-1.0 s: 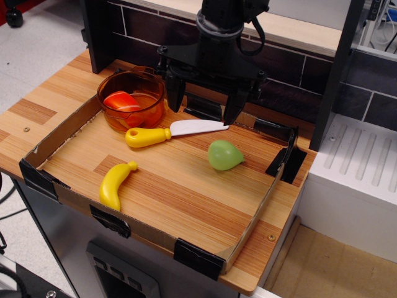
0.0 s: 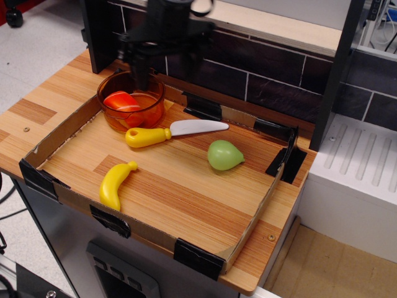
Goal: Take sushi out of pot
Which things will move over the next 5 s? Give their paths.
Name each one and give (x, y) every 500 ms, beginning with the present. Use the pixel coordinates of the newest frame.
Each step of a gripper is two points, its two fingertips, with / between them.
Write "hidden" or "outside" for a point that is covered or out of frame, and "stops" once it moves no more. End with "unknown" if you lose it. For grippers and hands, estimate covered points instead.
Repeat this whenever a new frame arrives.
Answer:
salmon sushi piece: (125, 108) (125, 108) (125, 108) (125, 108) (127, 107) (134, 104) (138, 101) (126, 59) (129, 63) (167, 137) (189, 183)
black two-finger gripper: (142, 89)/(190, 79) (114, 93)/(157, 79) (114, 106)/(152, 91) (115, 103)/(151, 87) (110, 108)/(146, 94) (118, 110)/(150, 98) (122, 111)/(149, 98) (110, 71)/(137, 57) (110, 78)/(144, 64) (148, 151)/(185, 139) (170, 194)/(206, 182)

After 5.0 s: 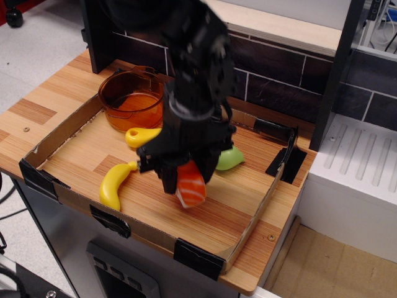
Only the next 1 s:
black two-finger gripper: (170, 194)/(206, 182) (163, 200)/(209, 187) (154, 157)/(205, 137)

